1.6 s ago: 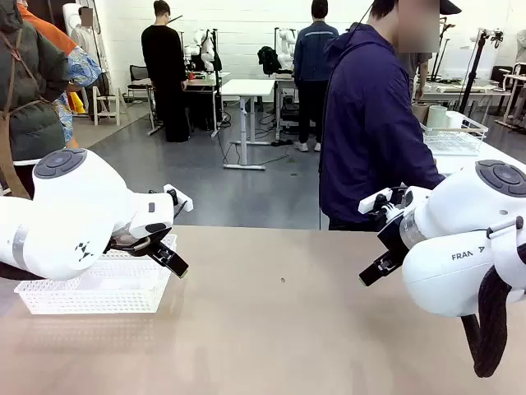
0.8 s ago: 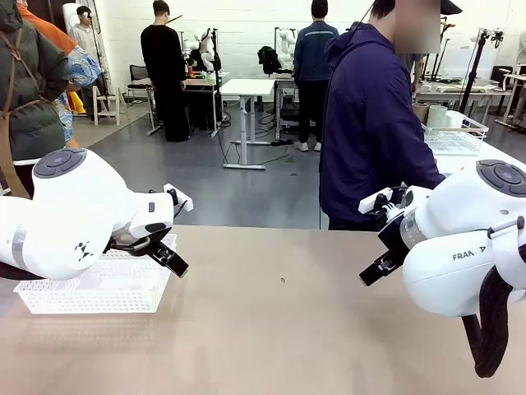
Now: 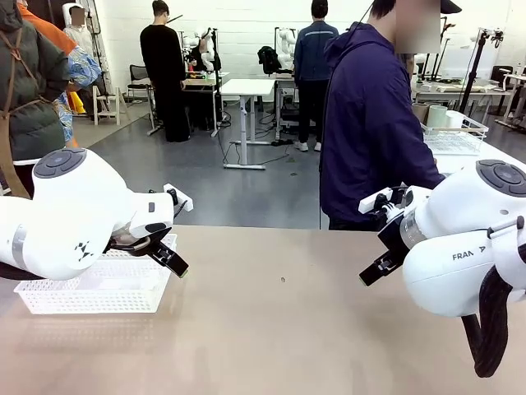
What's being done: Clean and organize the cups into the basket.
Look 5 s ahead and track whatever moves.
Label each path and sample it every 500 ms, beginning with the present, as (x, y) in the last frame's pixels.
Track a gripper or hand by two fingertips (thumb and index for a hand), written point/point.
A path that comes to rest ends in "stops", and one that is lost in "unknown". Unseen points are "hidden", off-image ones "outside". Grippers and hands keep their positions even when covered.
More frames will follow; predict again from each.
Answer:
blue towel: hidden hidden (465, 185) (463, 179) (465, 165) (467, 149) (468, 132) (467, 126) (473, 112) (468, 115) (457, 132)
left gripper: (182, 275)/(185, 270) (136, 247)/(140, 241) (100, 225)/(106, 218) (100, 226)/(105, 216) (72, 209)/(72, 190) outside outside outside outside outside outside
right gripper: (365, 284)/(362, 278) (406, 260)/(401, 252) (434, 241)/(428, 232) (426, 236)/(421, 225) (474, 209)/(468, 193) outside outside outside outside outside outside
hand on the left: outside outside (485, 179)/(493, 186) outside (478, 133)/(481, 139) outside outside outside (468, 84)/(473, 79) (457, 93)/(458, 91) (444, 105)/(440, 108)
hand on the right: outside outside outside outside outside outside outside outside (455, 88)/(462, 83) (447, 95)/(456, 92) (437, 104)/(448, 103)

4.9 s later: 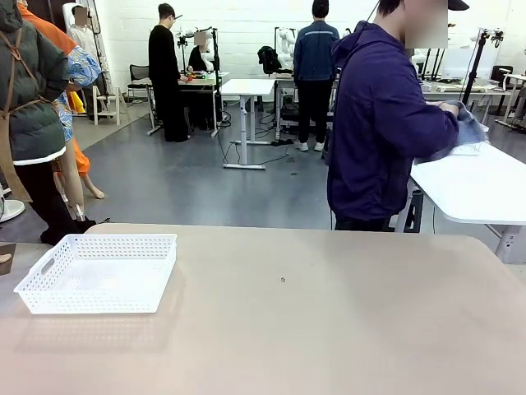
green cup: hidden hidden hidden hidden hidden (444, 120) (451, 119) (461, 112) (462, 127) (463, 141) (453, 174)
blue towel: (456, 132) (458, 134) (460, 136) (456, 134) (451, 132) (456, 144) (449, 146) (448, 141) (453, 152) (458, 164) (460, 173)
hand on the left: (444, 105)/(440, 107) (445, 108)/(442, 111) (447, 111)/(444, 115) (448, 104)/(451, 110) (448, 96)/(459, 105) (454, 112)/(464, 119) (448, 115)/(459, 122) (443, 109)/(457, 118) (447, 130)/(460, 136) (451, 151)/(463, 154) (441, 187)/(451, 193)
hand on the right: (437, 104)/(448, 103) (438, 104)/(449, 104) (438, 105)/(450, 105) outside outside (436, 117)/(446, 113) (436, 122)/(445, 118) outside outside outside (449, 144)/(462, 138)

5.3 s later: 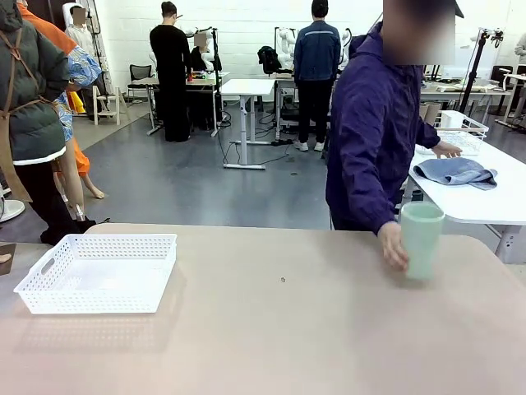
green cup: (421, 240) (431, 288) stops
blue towel: (456, 173) (456, 173) (456, 173) (462, 166) (468, 160) (466, 129) (463, 99) (471, 96) (466, 125) (462, 136) (456, 138)
left gripper: outside outside outside outside (2, 206)/(39, 204) (4, 226)/(45, 227) (6, 247)/(52, 249) (6, 248)/(52, 250) (8, 259)/(53, 263) (12, 269)/(55, 273) (14, 273)/(57, 277)
hand on the left: (403, 247)/(408, 265) (408, 286)/(411, 315) (415, 251)/(394, 286) (443, 200)/(434, 219) (472, 148)/(474, 152) outside outside (470, 96)/(477, 92) (467, 113)/(473, 114) (462, 119)/(469, 122) (458, 124)/(466, 127)
hand on the right: (440, 156)/(461, 152) (446, 156)/(470, 154) (444, 156)/(468, 149) outside outside outside outside outside (456, 109)/(474, 113) outside outside

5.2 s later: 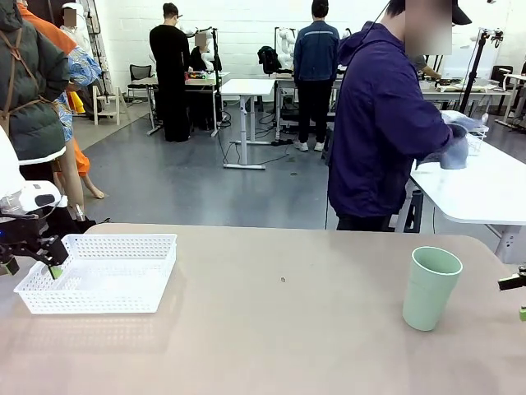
blue towel: (454, 139) (453, 138) (453, 136) (454, 141) (455, 145) (458, 124) (467, 133) (464, 146) (467, 146) (464, 146) (456, 145)
left gripper: (14, 273)/(57, 277) (16, 279)/(58, 283) (18, 284)/(60, 288) (22, 287)/(64, 291) (25, 289)/(67, 292) (26, 290)/(68, 293) (26, 290)/(68, 293) (26, 290)/(68, 293) (32, 293)/(57, 296) (34, 294)/(48, 296) (33, 294)/(46, 296)
right gripper: (520, 315)/(499, 286) (509, 320)/(487, 290) (499, 326)/(476, 294) (485, 323)/(464, 291) (469, 314)/(450, 284) (454, 317)/(439, 286) (436, 316)/(424, 286) (425, 314)/(415, 284) (422, 313)/(416, 288) stops
hand on the left: (457, 127)/(465, 130) (457, 124)/(465, 127) (457, 122)/(465, 124) (455, 126)/(463, 131) (458, 134)/(466, 139) (438, 114)/(450, 115) (444, 120)/(458, 122) (448, 130)/(462, 133) (450, 132)/(464, 136) (457, 132)/(470, 138) (458, 132)/(469, 139)
hand on the right: outside outside outside outside outside outside (438, 111)/(451, 104) (444, 121)/(461, 116) (447, 121)/(464, 116) (457, 115)/(477, 121) (468, 117)/(486, 123)

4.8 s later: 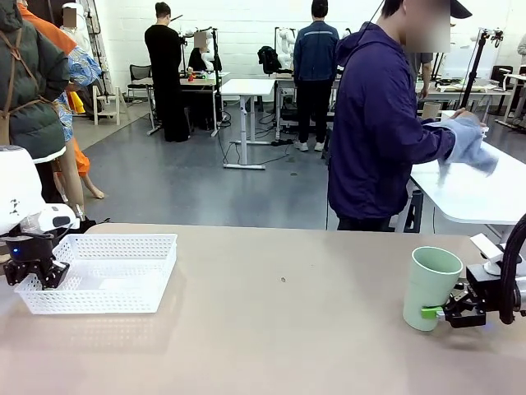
white plastic basket: (100, 274) (100, 274) (100, 274) (99, 272) (98, 270) (99, 272) (100, 274) (104, 274) (113, 274) (130, 274) (177, 275)
green cup: (431, 288) (431, 288) (431, 288) (431, 288) (431, 288) (431, 288) (432, 288) (434, 286) (439, 281) (446, 270) (468, 237)
blue towel: (463, 146) (445, 144) (465, 130) (463, 134) (460, 138) (457, 140) (446, 147) (447, 143) (452, 129) (456, 119) (454, 125)
brown cup: (463, 125) (463, 119) (476, 111) (475, 109) (474, 108) hidden hidden hidden hidden hidden hidden
left gripper: (35, 295)/(44, 296) (31, 294)/(49, 296) (29, 292)/(53, 295) (25, 290)/(54, 294) (22, 289)/(56, 293) (21, 290)/(55, 294) (20, 292)/(52, 296) (23, 292)/(45, 295) (31, 289)/(43, 291) (46, 287)/(51, 288) (96, 289)/(101, 290)
right gripper: (422, 313)/(417, 289) (422, 313)/(417, 289) (422, 313)/(417, 289) (422, 313)/(417, 289) (422, 313)/(417, 289) (422, 313)/(417, 289) (422, 312)/(417, 289) (424, 310)/(418, 287) (429, 305)/(423, 283) (436, 295)/(430, 273) (457, 262)/(449, 243)
hand on the left: (461, 132)/(473, 139) (455, 132)/(464, 138) (450, 126)/(464, 128) (448, 127)/(462, 129) (447, 128)/(460, 130) (458, 124)/(466, 130) (456, 128)/(463, 135) (454, 130)/(462, 136) (455, 123)/(463, 127) (455, 117)/(463, 120) (447, 119)/(457, 122)
hand on the right: (463, 111)/(484, 124) (475, 125)/(488, 121) outside outside (459, 105)/(473, 96) (438, 117)/(451, 115) (441, 119)/(455, 122) (440, 118)/(454, 120) (436, 112)/(449, 108) (433, 107)/(445, 99) outside

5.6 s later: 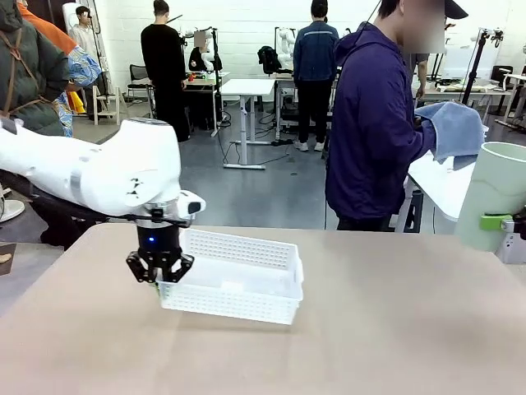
white plastic basket: (233, 276) (245, 284) (257, 292) (261, 295) stops
green cup: (494, 197) (480, 196) (465, 195) (415, 210) (342, 235) (296, 258) (292, 278) (288, 299) (287, 303) stops
blue towel: (451, 132) (457, 134) (462, 135) hidden hidden hidden hidden (457, 133) (460, 147) (464, 163) (468, 180)
left gripper: (156, 291)/(162, 292) (168, 300)/(174, 301) (181, 308)/(187, 309) (186, 312)/(192, 313) stops
right gripper: (482, 222)/(471, 207) (466, 224)/(457, 208) (450, 225)/(444, 209) (405, 239)/(403, 222) (339, 262)/(345, 243) (300, 283)/(310, 263) (299, 302)/(307, 280) (298, 321)/(305, 298) (354, 309)/(351, 282) (424, 289)/(409, 259) (495, 269)/(467, 235)
hand on the left: (437, 122)/(450, 124) (442, 126)/(456, 128) (448, 130)/(461, 131) outside outside outside outside (452, 134)/(464, 137) (457, 144)/(464, 149) (462, 157)/(463, 165) (468, 170)/(463, 181)
hand on the right: outside outside (444, 123)/(460, 118) outside outside outside outside (444, 126)/(464, 120) (443, 123)/(460, 121) (441, 120)/(455, 122) (440, 117)/(451, 123)

